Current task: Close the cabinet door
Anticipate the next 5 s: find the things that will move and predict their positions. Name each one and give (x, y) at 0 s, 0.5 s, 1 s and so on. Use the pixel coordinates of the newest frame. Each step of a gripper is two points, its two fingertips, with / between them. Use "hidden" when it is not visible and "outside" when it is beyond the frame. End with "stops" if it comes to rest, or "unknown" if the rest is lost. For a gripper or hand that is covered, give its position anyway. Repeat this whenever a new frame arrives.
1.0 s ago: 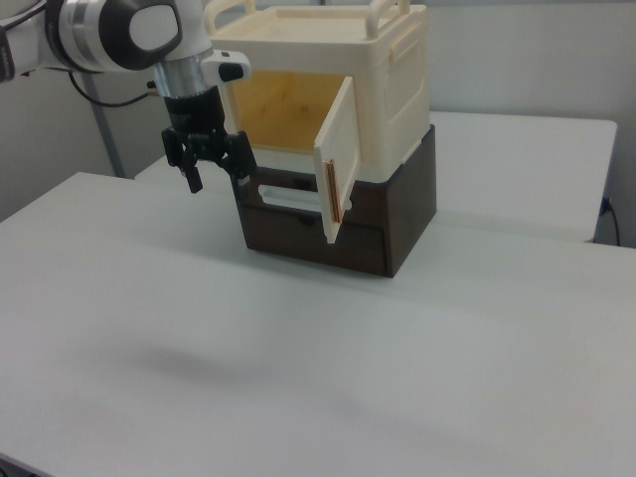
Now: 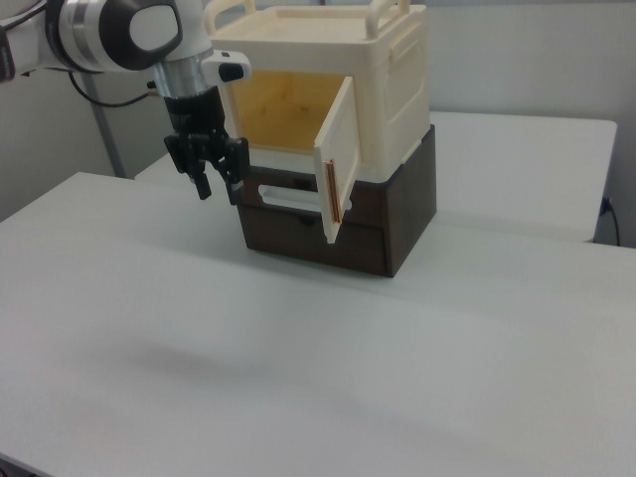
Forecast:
cream cabinet door: (339, 155) (339, 155) (339, 155) (339, 155) (336, 153) (321, 139) (305, 126) (293, 115) stops
gripper: (237, 202)/(208, 198) (224, 201)/(223, 201) (249, 152)/(249, 152) (301, 85)/(300, 85) (348, 88)/(348, 88) (353, 122)/(352, 122) (289, 110)/(288, 110) (287, 111)/(286, 111) (272, 128)/(270, 128) (242, 170)/(241, 170) (223, 190)/(220, 189)

